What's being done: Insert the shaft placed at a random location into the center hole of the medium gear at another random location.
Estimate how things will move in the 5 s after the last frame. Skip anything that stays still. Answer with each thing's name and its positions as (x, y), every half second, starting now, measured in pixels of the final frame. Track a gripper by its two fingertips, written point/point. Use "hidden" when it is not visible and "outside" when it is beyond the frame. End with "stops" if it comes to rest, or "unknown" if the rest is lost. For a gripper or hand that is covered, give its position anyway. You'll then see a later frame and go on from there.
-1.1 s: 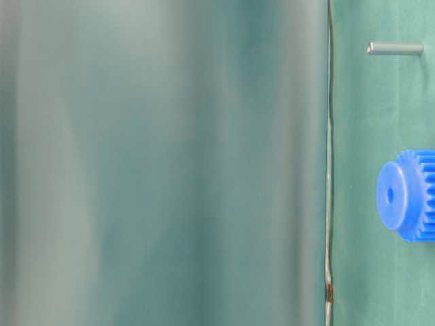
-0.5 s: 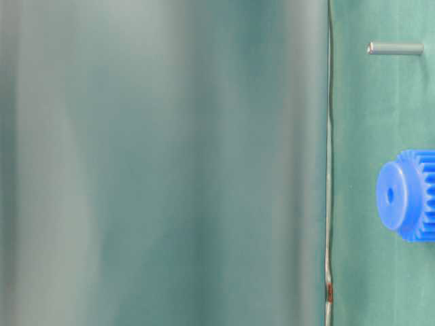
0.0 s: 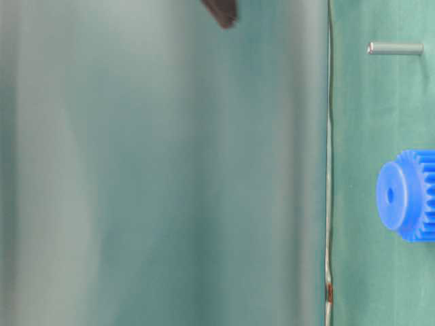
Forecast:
silver metal shaft: (396, 49) (396, 49) (396, 49) (393, 48) (367, 51) (334, 55) (321, 86) (325, 137) (329, 183) (337, 197) (363, 198)
black robot gripper: (227, 27)/(232, 22) (338, 52)/(322, 50) (382, 60)/(362, 56) (376, 59)/(367, 57) (349, 62)/(344, 60) (317, 66)/(313, 64) (303, 97)/(300, 94) (305, 149)/(303, 145) (308, 195)/(306, 190) (315, 209)/(313, 204) (340, 213)/(337, 207)

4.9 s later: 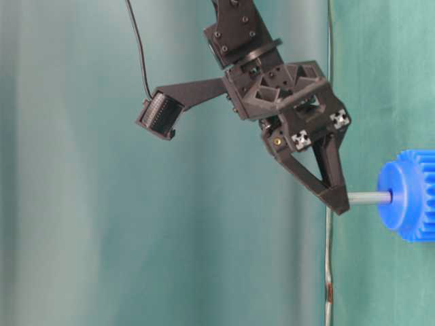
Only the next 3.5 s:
silver metal shaft: (364, 198) (354, 199) (358, 198) (368, 197) (382, 196) (394, 196) (402, 196) (406, 196)
black robot gripper: (342, 213)/(338, 206) (332, 213)/(329, 207) (335, 213)/(332, 207) (347, 213)/(343, 207) (360, 212)/(356, 206) (373, 211)/(369, 205) (381, 210)/(376, 204) (385, 210)/(380, 204)

